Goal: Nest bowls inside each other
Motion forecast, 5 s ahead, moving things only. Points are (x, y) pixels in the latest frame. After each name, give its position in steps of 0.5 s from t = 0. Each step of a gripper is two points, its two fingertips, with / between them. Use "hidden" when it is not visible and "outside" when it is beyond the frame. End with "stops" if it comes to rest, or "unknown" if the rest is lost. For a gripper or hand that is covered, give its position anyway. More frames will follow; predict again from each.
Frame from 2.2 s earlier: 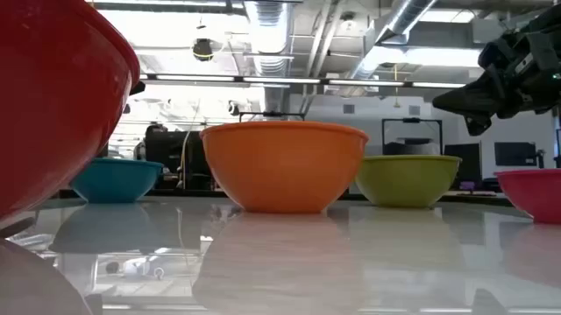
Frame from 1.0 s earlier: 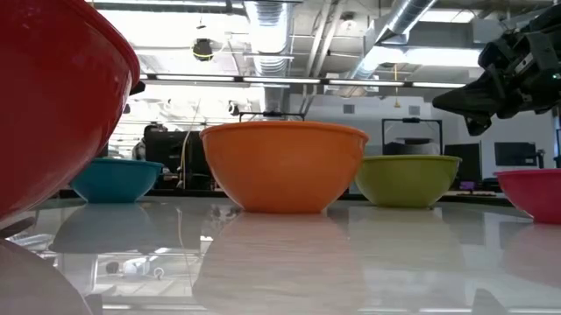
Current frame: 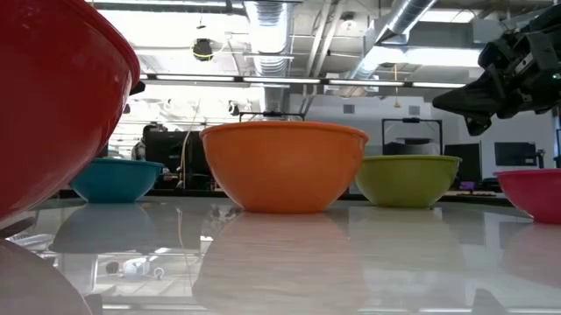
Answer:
orange bowl: (284, 164) (284, 164) (284, 164) (284, 164) (284, 164) (284, 164) (284, 164) (284, 166) (232, 75) (158, 5) (105, 5)
right gripper: (433, 101)/(434, 104) (432, 98)/(432, 101) (428, 74)/(429, 77) (400, 51)/(401, 55) (325, 100)/(329, 106) (303, 130)/(311, 137) (294, 154)/(306, 161) (304, 158)/(309, 162) (268, 75)/(273, 79) (185, 16)/(190, 20) (92, 51)/(97, 55)

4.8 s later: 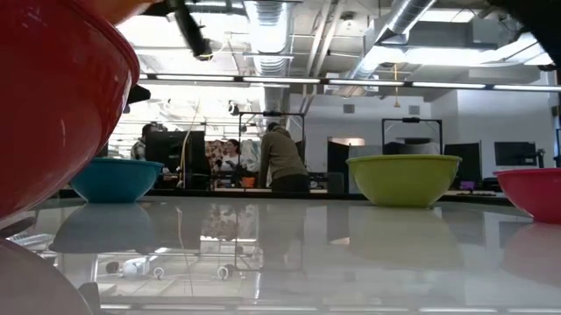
red bowl: (51, 105) (51, 105) (52, 105) (60, 103) (68, 102) stops
orange bowl: (105, 5) hidden hidden (110, 22) hidden hidden hidden hidden hidden hidden hidden
green bowl: (404, 179) (404, 179) (404, 179) (404, 179) (404, 179) (404, 179) (404, 179) (404, 179) (400, 179) (381, 178) (331, 73)
right gripper: (107, 19)/(112, 24) (70, 98)/(75, 102) (72, 99)/(79, 105) (81, 84)/(94, 98) (112, 46)/(128, 60) (305, 102)/(310, 105) (408, 126)/(422, 125) (419, 153)/(437, 153) (420, 170)/(436, 170) (410, 158)/(415, 159) (367, 55)/(371, 58)

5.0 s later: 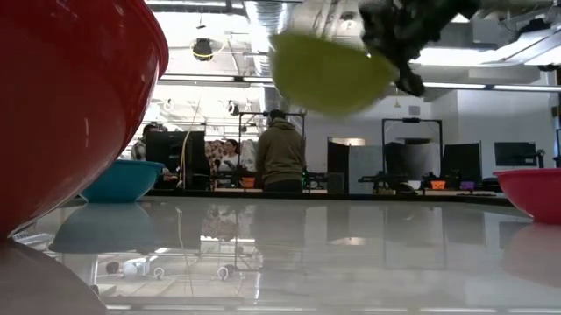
green bowl: (331, 73) (215, 1) hidden hidden hidden hidden hidden hidden hidden hidden hidden
teal bowl: (114, 179) (114, 179) (114, 179) (114, 179) (114, 179) (114, 179) (114, 179) (114, 179) (117, 176) (132, 157) (156, 141)
right gripper: (367, 55)/(371, 58) outside outside (104, 70)/(109, 76) (108, 65)/(120, 75) (123, 32)/(142, 46) (168, 92)/(187, 102) (162, 148)/(189, 159) (146, 158)/(168, 173) (161, 144)/(172, 152) (184, 129)/(187, 132)

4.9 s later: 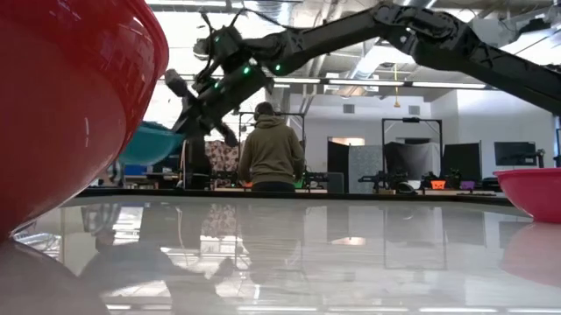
teal bowl: (145, 143) (203, 132) (215, 156) hidden hidden hidden hidden hidden hidden hidden hidden
right gripper: (173, 132)/(176, 136) (228, 116)/(232, 119) (239, 131)/(245, 132) outside outside (96, 44)/(101, 48) (104, 61)/(110, 65) (117, 57)/(126, 62) (130, 32)/(143, 37) (142, 8)/(160, 12) (273, 52)/(288, 56)

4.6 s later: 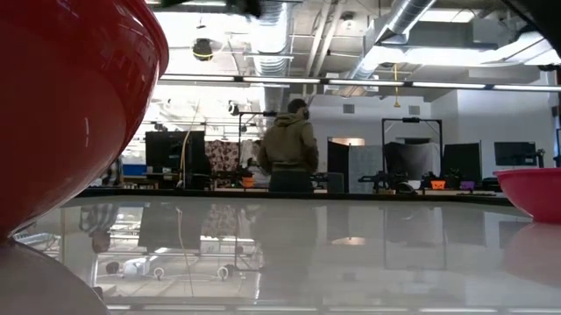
pink bowl: (540, 194) (540, 194) (540, 194) (534, 192) (527, 188) (521, 186) hidden hidden hidden hidden hidden
right gripper: (145, 3)/(163, 7) (305, 65)/(320, 68) (465, 127)/(476, 129) (508, 148)/(518, 150) (521, 160)/(531, 161) (531, 169)/(541, 171) outside outside (107, 79)/(112, 84) (110, 80)/(115, 85) (96, 85)/(108, 96)

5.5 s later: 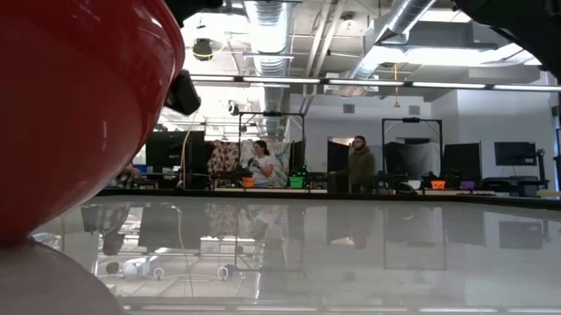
right gripper: (83, 91)/(101, 107) (138, 29)/(157, 41) outside outside (387, 59)/(389, 61) (412, 81)/(413, 84) (430, 96)/(431, 99) stops

